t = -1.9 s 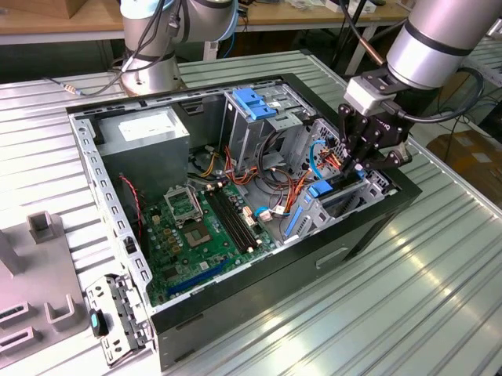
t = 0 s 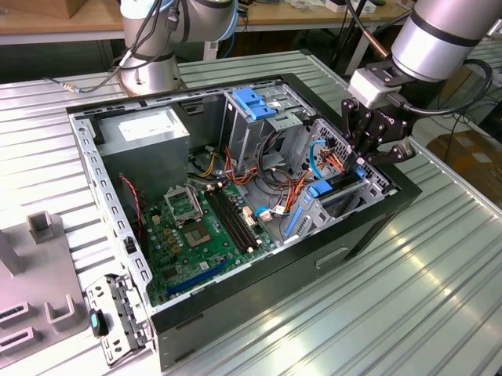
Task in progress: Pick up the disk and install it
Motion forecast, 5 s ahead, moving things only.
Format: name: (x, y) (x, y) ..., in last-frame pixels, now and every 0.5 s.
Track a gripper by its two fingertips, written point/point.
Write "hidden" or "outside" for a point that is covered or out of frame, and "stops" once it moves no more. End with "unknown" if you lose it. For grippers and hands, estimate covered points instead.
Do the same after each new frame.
gripper: (351, 164)/(352, 165) (352, 164)/(352, 164) (352, 164)/(352, 164) (351, 164)/(351, 164) (354, 159)/(354, 159) (354, 157)/(355, 158) (353, 157)/(353, 157) (355, 153)/(355, 153) (355, 152)/(355, 152) (350, 152)/(350, 153) (349, 151)/(349, 151)

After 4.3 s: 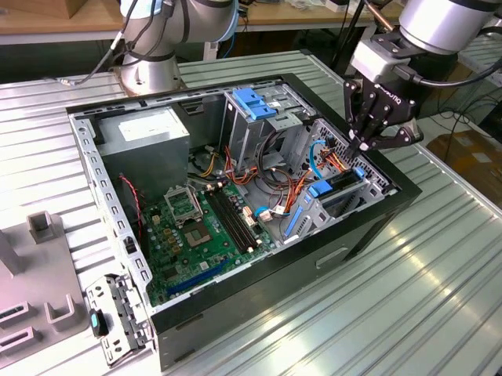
gripper: (352, 152)/(352, 152) (349, 152)/(349, 152) (347, 148)/(347, 148) (343, 141)/(343, 142) (335, 135)/(336, 136) (333, 134)/(333, 134) (334, 135)/(337, 138) (332, 134)/(338, 140) stops

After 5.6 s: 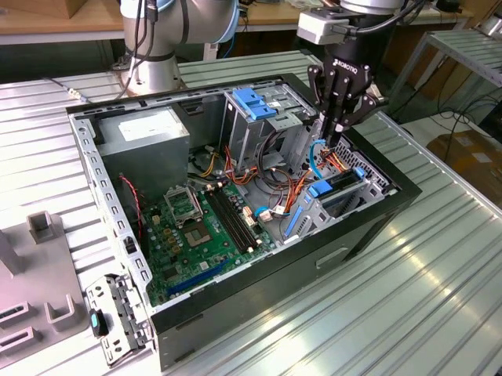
gripper: (328, 137)/(334, 141) (331, 141)/(331, 141) (330, 144)/(334, 146) (330, 146)/(334, 149) (329, 147)/(336, 151) (332, 149)/(334, 151) (332, 151)/(335, 153) (334, 155)/(336, 157) (332, 156)/(335, 158) (334, 159)/(337, 161) (338, 165)/(341, 167)

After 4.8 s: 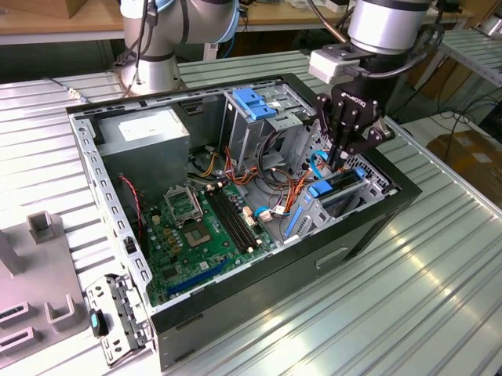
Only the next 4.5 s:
gripper: (336, 162)/(339, 165) (340, 166)/(342, 168) (341, 167)/(344, 169) (341, 168)/(343, 170) (340, 168)/(343, 171) (338, 168)/(341, 171) (339, 168)/(341, 171) (340, 169)/(342, 171) (339, 169)/(342, 172) (338, 173)/(341, 175)

